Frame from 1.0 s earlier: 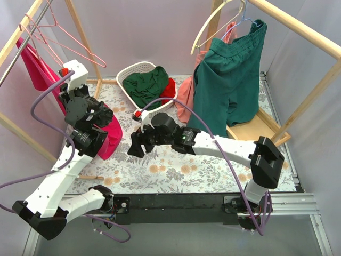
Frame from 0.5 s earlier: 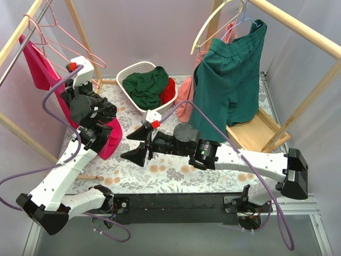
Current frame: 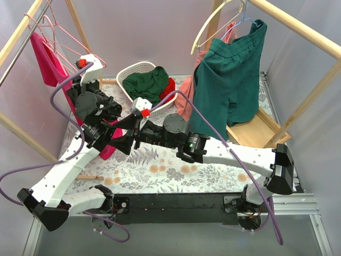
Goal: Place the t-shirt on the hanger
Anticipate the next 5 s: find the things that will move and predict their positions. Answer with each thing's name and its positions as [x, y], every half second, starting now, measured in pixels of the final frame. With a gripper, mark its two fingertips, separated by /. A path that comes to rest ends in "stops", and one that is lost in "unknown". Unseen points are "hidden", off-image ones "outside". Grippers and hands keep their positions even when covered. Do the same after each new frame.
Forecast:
magenta t-shirt: [79, 98] [85, 93] [86, 88] [86, 91] [84, 100] [84, 94] [87, 102] [84, 107] [80, 107] [81, 111] [82, 114]
pink wire hanger: [59, 55] [68, 47] [68, 38] [65, 44] [64, 60] [60, 45] [57, 50] [48, 59] [39, 62] [40, 70] [41, 75]
pink wire hanger: [63, 50] [68, 40] [80, 29] [75, 37] [74, 40] [71, 39] [60, 38] [62, 38] [64, 40] stops
robot's left gripper: [67, 90]/[68, 90] [72, 85]/[74, 84] [72, 73]/[74, 73] [69, 77]/[70, 77] [66, 93]/[67, 92] [68, 74]/[69, 73] [67, 76]/[69, 76] [62, 87]/[63, 86] [53, 88]/[54, 87] [55, 96]/[57, 94] [45, 109]/[68, 92]
robot's right gripper: [106, 141]/[112, 125] [110, 148]/[117, 134] [116, 154]/[122, 140] [117, 158]/[123, 144] [117, 163]/[121, 149] [116, 167]/[120, 153] [118, 169]/[121, 155] [119, 170]/[122, 157] stops

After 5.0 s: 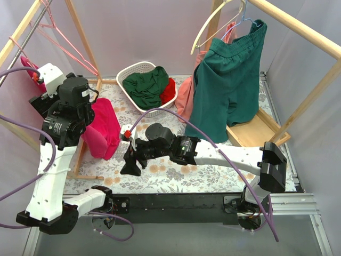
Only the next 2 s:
robot's left gripper: [45, 109]/[68, 92] [31, 102]/[56, 82] [39, 74]/[65, 56] [119, 76]/[145, 72] [140, 151]/[160, 154]
robot's right gripper: [120, 172]/[123, 159] [123, 172]/[126, 158] [138, 161]/[145, 148] [171, 149]/[182, 143] [190, 154]/[201, 151]

